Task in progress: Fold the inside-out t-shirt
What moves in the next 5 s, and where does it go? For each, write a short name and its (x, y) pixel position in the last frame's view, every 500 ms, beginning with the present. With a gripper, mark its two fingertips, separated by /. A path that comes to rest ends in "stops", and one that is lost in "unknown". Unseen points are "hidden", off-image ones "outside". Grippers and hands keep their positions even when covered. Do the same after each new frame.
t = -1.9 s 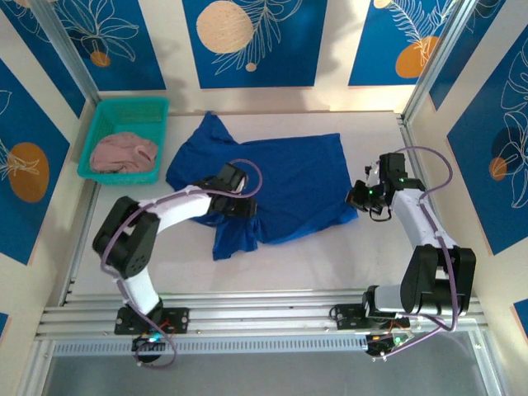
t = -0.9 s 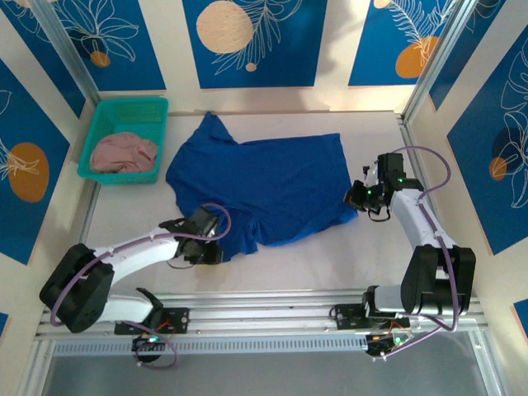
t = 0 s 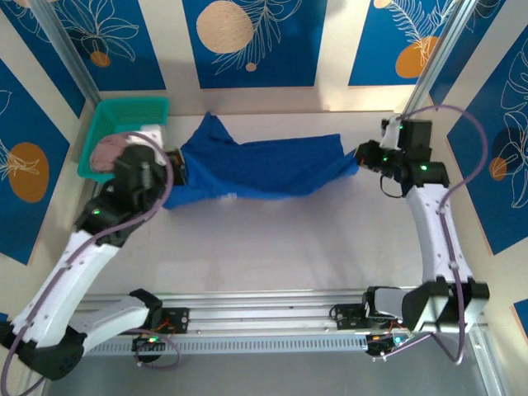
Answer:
blue t-shirt: (252, 167) (244, 142) (262, 184) (266, 201) (261, 203) (260, 203) (260, 203) (262, 195) (265, 184) stops
robot's left gripper: (175, 152)/(175, 152) (28, 72)/(28, 72) (123, 25)/(123, 25) (198, 90)/(215, 91) (198, 144)/(217, 141) (217, 192)/(234, 188) (223, 189)/(240, 186) (228, 182)/(246, 180) (236, 163)/(253, 160) (227, 194)/(246, 195) (238, 244)/(252, 251)
robot's right gripper: (358, 152)/(359, 152) (433, 109)/(434, 109) (424, 77)/(424, 78) (355, 103)/(362, 105) (337, 176)/(347, 179) (362, 223)/(373, 231) (364, 238)/(375, 247) (372, 238)/(372, 239) (375, 220)/(375, 220) (373, 217)/(374, 217) (371, 214)/(372, 214)

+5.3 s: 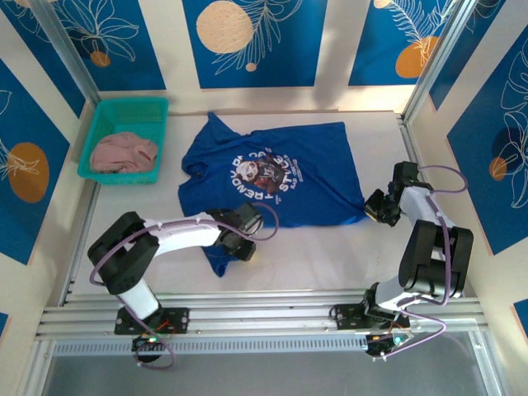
blue t-shirt: (266, 182) (267, 184) (267, 184) (267, 184) (267, 184) (267, 184) (267, 183) (267, 180) (264, 164) (253, 154) (261, 175)
robot's left gripper: (241, 250)/(248, 254) (259, 249)/(263, 250) (274, 237)/(287, 242) (246, 272)/(257, 281) (249, 274)/(259, 285) (253, 274)/(261, 284) (260, 276)/(261, 278) (236, 238)/(236, 238) (198, 166)/(198, 166) (79, 68)/(79, 68) (63, 10)/(63, 10)
robot's right gripper: (370, 213)/(371, 214) (369, 213)/(369, 213) (369, 213)/(369, 213) (368, 213)/(368, 213) (367, 212)/(367, 213) (367, 212)/(367, 213) (366, 212)/(367, 213) (368, 204)/(369, 204) (374, 160)/(375, 160) (444, 91)/(445, 92) (468, 88)/(468, 88)

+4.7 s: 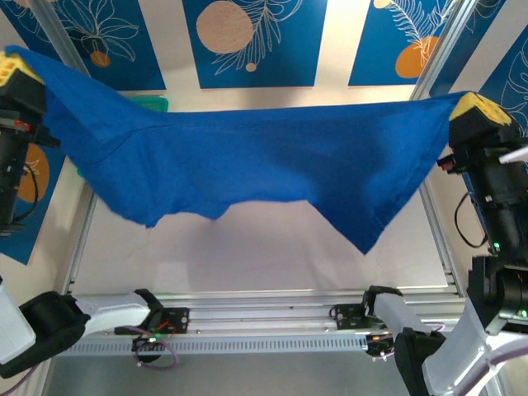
blue t-shirt: (248, 152) (271, 190) (262, 194) (254, 199) (252, 199) (258, 193) (263, 189) stops
robot's left gripper: (27, 50)/(27, 50) (122, 19)/(122, 19) (206, 102)/(222, 105) (196, 128)/(218, 126) (197, 181)/(217, 177) (210, 176)/(229, 172) (215, 166)/(234, 162) (203, 156)/(224, 152) (203, 163)/(223, 158) (205, 149)/(223, 144) (209, 146)/(227, 140)
robot's right gripper: (470, 93)/(471, 93) (431, 75)/(432, 75) (348, 117)/(356, 120) (307, 166)/(315, 169) (320, 180)/(327, 184) (331, 171)/(337, 175) (337, 162)/(343, 166) (340, 172)/(348, 177) (328, 174)/(335, 179) (322, 140)/(330, 147) (330, 139)/(335, 146)

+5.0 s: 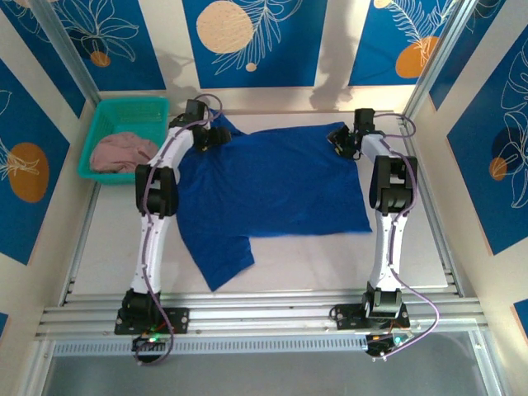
robot's left gripper: (209, 146)/(227, 140) (213, 141)/(229, 134) (205, 139)/(223, 131) (217, 173)/(237, 169) (216, 181)/(237, 178) (210, 191)/(231, 189) (206, 217)/(228, 216) (201, 269)/(219, 270) (208, 278)/(219, 279) (212, 280)/(214, 280) (207, 260)/(207, 260)
robot's right gripper: (330, 139)/(335, 146) (334, 132)/(339, 139) (333, 141)/(342, 148) (355, 216)/(365, 225) (363, 223)/(372, 232) (365, 225)/(370, 229) (368, 225)/(368, 225) (367, 220)/(368, 221) (367, 219)/(368, 219) stops

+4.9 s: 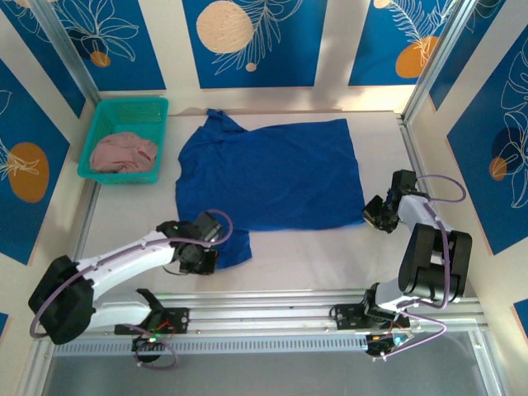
blue t-shirt: (263, 182) (265, 176) (267, 170) (267, 168) (267, 166) stops
robot's left gripper: (208, 269)/(208, 269) (202, 217)/(202, 217) (200, 187)/(200, 187) (193, 173)/(193, 173) (189, 164)/(189, 164) (188, 162)/(188, 162) (189, 163)/(189, 163) (191, 162)/(191, 162) (194, 155)/(205, 152) (200, 171)/(214, 166) (214, 180)/(227, 176)
robot's right gripper: (368, 218)/(369, 219) (371, 198)/(371, 198) (366, 187)/(366, 187) (365, 179)/(365, 180) (362, 176)/(363, 176) (359, 168)/(359, 169) (356, 167)/(356, 167) (353, 163)/(355, 164) (349, 160)/(356, 164) (327, 173)/(335, 176) (326, 177)/(335, 180)

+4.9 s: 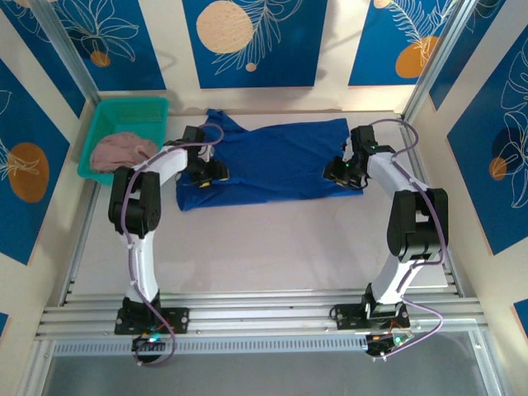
robot's left gripper: (212, 183)/(225, 178) (226, 159)/(235, 156) (212, 165)/(226, 162) (213, 177)/(220, 176) (219, 167)/(219, 167) (209, 179)/(221, 177) (218, 178)/(219, 177) (222, 160)/(222, 160) (209, 182)/(220, 180) (215, 181)/(217, 180) (218, 169)/(218, 169)
robot's right gripper: (326, 176)/(335, 180) (326, 178)/(334, 182) (324, 183)/(332, 186) stops

